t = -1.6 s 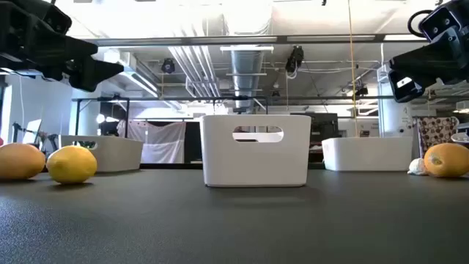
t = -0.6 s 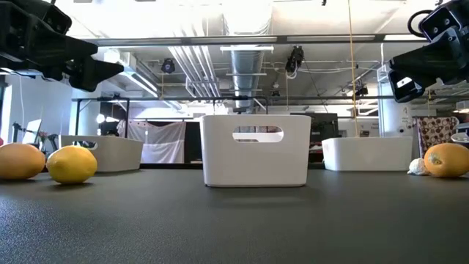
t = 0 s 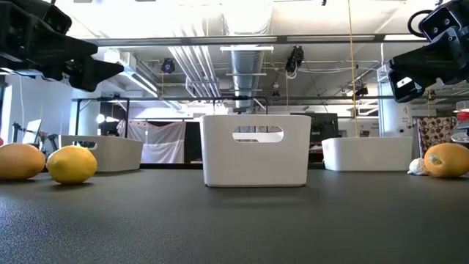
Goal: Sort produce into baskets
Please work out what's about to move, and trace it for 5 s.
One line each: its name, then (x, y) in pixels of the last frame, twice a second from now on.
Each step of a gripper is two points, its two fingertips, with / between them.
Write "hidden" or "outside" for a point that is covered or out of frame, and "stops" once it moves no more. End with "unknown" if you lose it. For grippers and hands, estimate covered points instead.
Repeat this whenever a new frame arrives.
left gripper: (123, 70)/(123, 67) (120, 48)/(120, 44) (117, 27)/(116, 22) (116, 9)/(115, 3) (125, 12)/(124, 0) (139, 32)/(142, 10) (135, 69)/(146, 45) (97, 109)/(123, 95) (60, 148)/(100, 145) (53, 170)/(91, 172) (59, 171)/(90, 176)

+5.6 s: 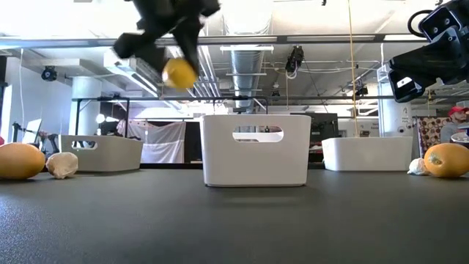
yellow lemon: (180, 74) (211, 108) hidden hidden hidden hidden hidden hidden hidden hidden hidden
left gripper: (167, 79)/(197, 76) (201, 113)/(229, 113) (215, 126)/(240, 126) (224, 133)/(246, 134) (223, 132)/(239, 133) (176, 105)/(181, 109) (101, 123)/(94, 128) (43, 127)/(24, 133) (25, 136)/(2, 145) (29, 147)/(0, 158) (36, 155)/(5, 168)

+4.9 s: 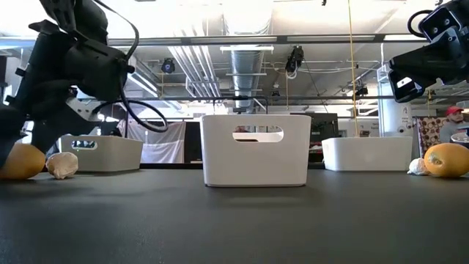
orange: (18, 161) (46, 147) (184, 62) (226, 78) (239, 104) (242, 126) (244, 145) (251, 156) (255, 157) stops
left gripper: (34, 156)/(0, 169) (54, 147)/(33, 155) (180, 65)/(191, 63) (221, 82)/(234, 84) (233, 108)/(243, 111) (237, 129)/(244, 133) (236, 147)/(241, 152) (238, 154)/(240, 159) (244, 145)/(249, 148) (261, 115)/(279, 110) (264, 110)/(287, 101)

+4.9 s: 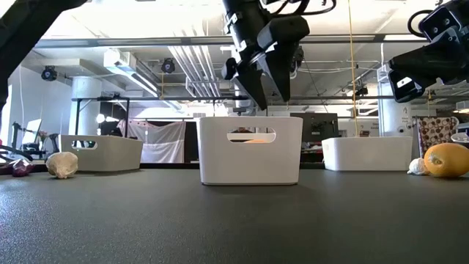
left gripper: (264, 110)/(287, 102) (265, 109)/(287, 100) (261, 110)/(284, 106) (267, 108)/(287, 106) (269, 107)/(288, 105) (270, 106)/(289, 103) (270, 106)/(290, 104) (266, 107)/(286, 105) (250, 79)/(266, 74) (208, 49)/(218, 42) (168, 39)/(174, 32)

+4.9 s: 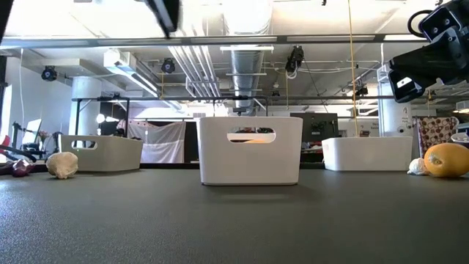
orange: hidden hidden hidden hidden hidden hidden hidden hidden hidden (3, 107) (109, 77)
left gripper: (168, 39)/(174, 32) outside outside outside outside outside outside outside outside (11, 110)/(0, 121) (113, 87)/(94, 98)

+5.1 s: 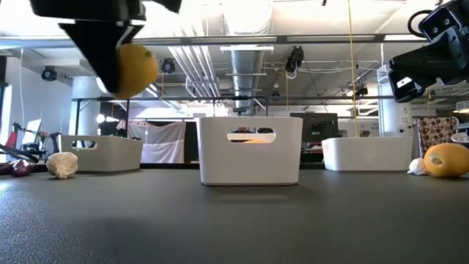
orange: (130, 71) (176, 83) (219, 87) (236, 101) (237, 126) (237, 135) (240, 135) hidden hidden hidden hidden
left gripper: (133, 82)/(113, 94) (174, 93)/(169, 103) (211, 97)/(222, 105) (224, 112)/(241, 118) (223, 135)/(237, 142) (223, 143)/(237, 150) (226, 142)/(240, 150) (215, 118)/(227, 127) (199, 93)/(205, 98) (195, 72)/(188, 94) (195, 75)/(191, 92)

